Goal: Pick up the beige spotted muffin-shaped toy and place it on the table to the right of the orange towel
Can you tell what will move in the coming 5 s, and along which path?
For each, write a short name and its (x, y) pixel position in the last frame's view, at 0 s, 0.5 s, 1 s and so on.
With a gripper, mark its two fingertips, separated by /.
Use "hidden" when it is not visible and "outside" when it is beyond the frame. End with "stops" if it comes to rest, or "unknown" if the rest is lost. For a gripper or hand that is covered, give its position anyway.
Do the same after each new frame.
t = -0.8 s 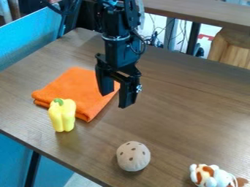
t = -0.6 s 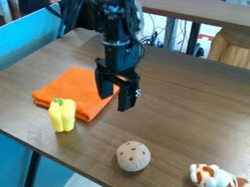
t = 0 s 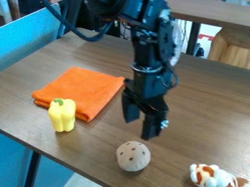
beige spotted muffin toy: (133, 156) (133, 156) (133, 156) (135, 158) (135, 151) (145, 111) (155, 80) (150, 88) (145, 96) stops
black robot gripper: (132, 121)/(148, 138) (132, 126)/(148, 147) (128, 137)/(143, 159) (128, 146)/(141, 166) (128, 142)/(140, 159) (138, 104)/(150, 116) (148, 74)/(160, 83) (143, 83)/(154, 91) (137, 88)/(152, 97) (126, 81)/(147, 91) (84, 84)/(107, 96)

